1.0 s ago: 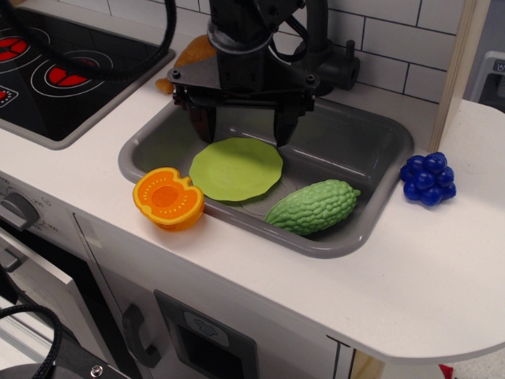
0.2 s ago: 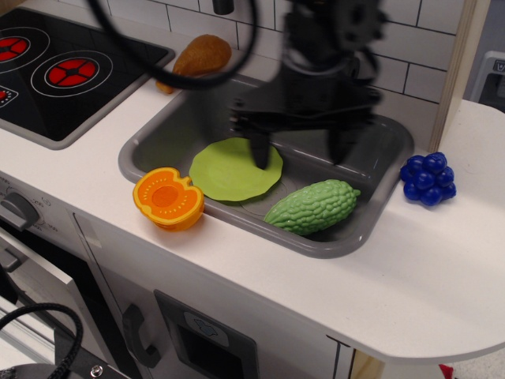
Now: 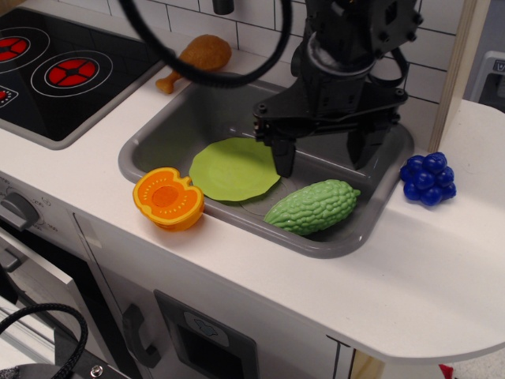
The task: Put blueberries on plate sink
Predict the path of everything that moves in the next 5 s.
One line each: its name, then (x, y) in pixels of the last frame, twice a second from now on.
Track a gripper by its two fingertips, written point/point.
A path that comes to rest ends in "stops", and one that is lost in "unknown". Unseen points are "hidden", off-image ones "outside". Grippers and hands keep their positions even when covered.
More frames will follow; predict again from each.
blue toy blueberry cluster: (428, 179) (428, 179) (428, 179) (428, 179) (431, 178) (434, 173) (433, 172) (417, 150) (372, 131) (304, 123) (240, 115)
black robot gripper: (285, 175)/(358, 167) (362, 182)/(435, 168) (413, 189)/(480, 171) (424, 199)/(484, 180) (414, 205)/(471, 187) (414, 201)/(466, 184) (412, 201)/(465, 183) (393, 177)/(450, 157) (344, 158)/(402, 138) (277, 149)/(335, 132) (215, 140)/(267, 124)

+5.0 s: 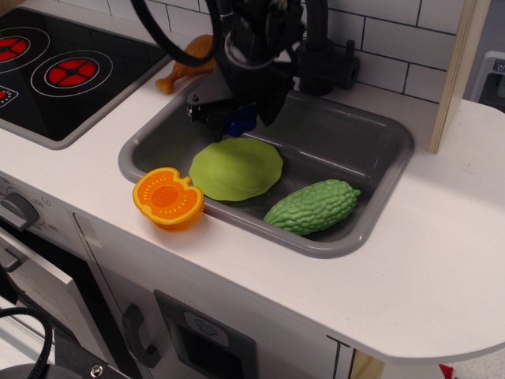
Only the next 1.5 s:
blue toy blueberry cluster: (240, 115) (238, 141) (234, 155) (226, 158)
black robot gripper: (215, 140)/(267, 124) (215, 163)/(265, 150) (211, 175)/(260, 164) (205, 161)/(258, 148)

